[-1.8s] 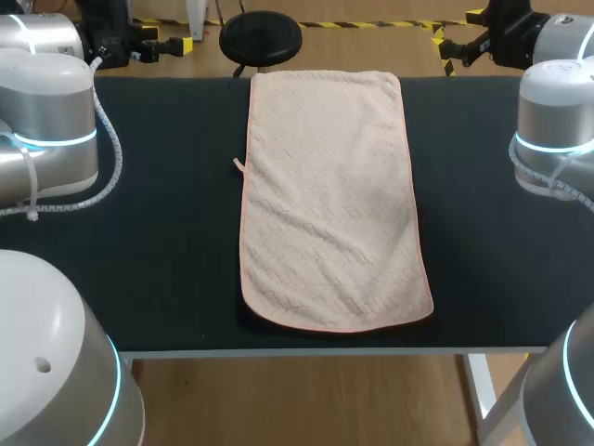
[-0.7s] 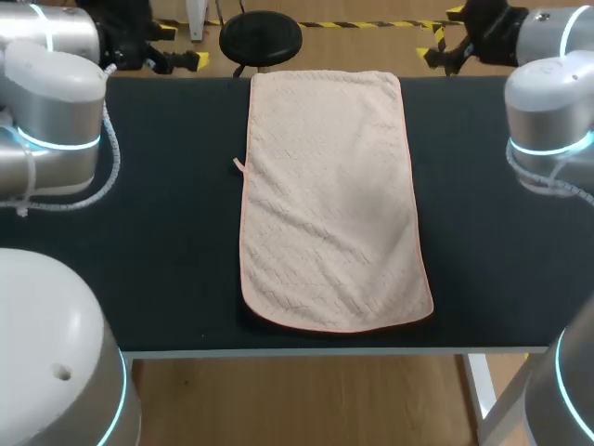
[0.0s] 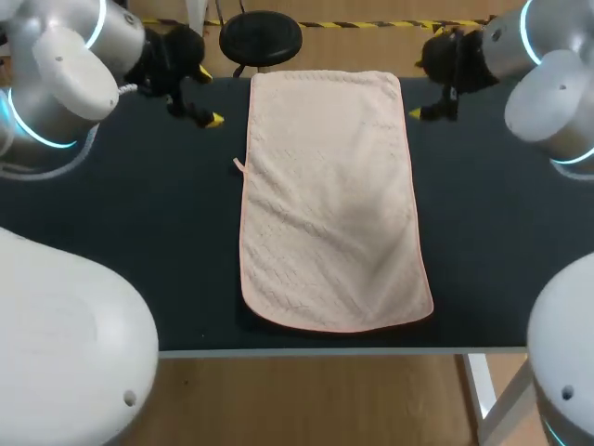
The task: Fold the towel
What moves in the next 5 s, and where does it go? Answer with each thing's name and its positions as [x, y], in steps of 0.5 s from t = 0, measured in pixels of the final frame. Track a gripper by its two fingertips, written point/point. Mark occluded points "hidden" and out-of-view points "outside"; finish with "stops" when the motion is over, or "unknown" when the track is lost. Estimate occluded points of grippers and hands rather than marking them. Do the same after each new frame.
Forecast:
pink towel: [330, 204] [330, 204] [330, 204] [330, 204] [330, 204] [330, 204] [330, 204] [330, 203] [330, 201] [332, 189] [332, 156]
robot's left gripper: [212, 84]/[222, 120] [230, 110]/[231, 144] [254, 133]/[260, 165] [259, 150]/[260, 180] [265, 147]/[265, 176] [264, 149]/[264, 177] [265, 154]/[264, 181] [266, 160]/[265, 179] [265, 168]/[265, 169] [266, 153]/[266, 153] [260, 73]/[260, 73]
robot's right gripper: [411, 115]/[413, 72] [415, 149]/[406, 111] [405, 157]/[403, 124] [402, 164]/[400, 132] [404, 174]/[401, 142] [403, 180]/[402, 149] [403, 184]/[401, 154] [403, 183]/[401, 159] [404, 172]/[404, 170] [404, 160]/[404, 159] [407, 85]/[407, 84]

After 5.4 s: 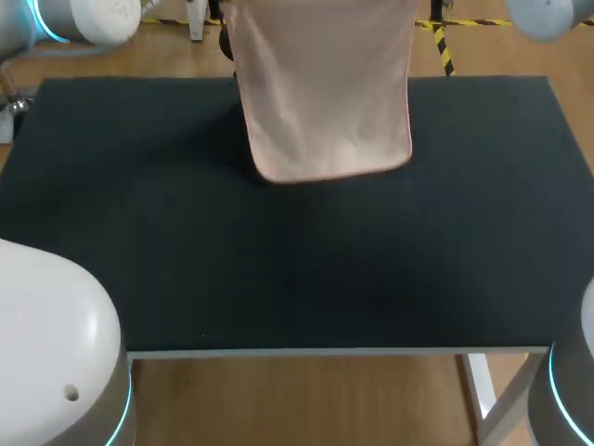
pink towel: [325, 84] [321, 86] [316, 88] [313, 114] [311, 146] [313, 158] [314, 169] [313, 173] stops
robot's left gripper: outside outside [235, 23]/[235, 23] [226, 64]/[226, 64] [222, 112]/[222, 112] [237, 133]/[237, 133] [240, 127]/[240, 127] [243, 104]/[244, 117] [216, 97]/[212, 120] [208, 105]/[198, 125] [209, 106]/[198, 125]
robot's right gripper: outside outside [406, 23]/[406, 22] [405, 64]/[404, 63] [414, 111]/[414, 110] [406, 144]/[405, 143] [400, 136]/[400, 135] [403, 133]/[398, 111] [409, 130]/[403, 92] [411, 129]/[405, 91] [408, 124]/[407, 85]

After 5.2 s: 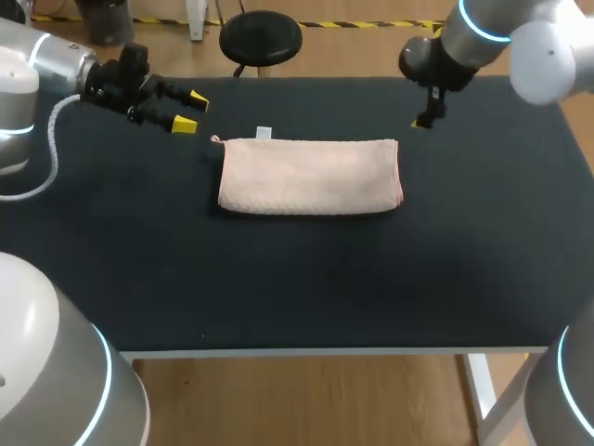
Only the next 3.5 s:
robot's right gripper: [414, 128]/[419, 91] [409, 141]/[425, 116] [408, 132]/[428, 124] [387, 145]/[405, 155] [390, 165]/[404, 186] [381, 161]/[395, 182] [367, 157]/[381, 178] [360, 159]/[368, 168]

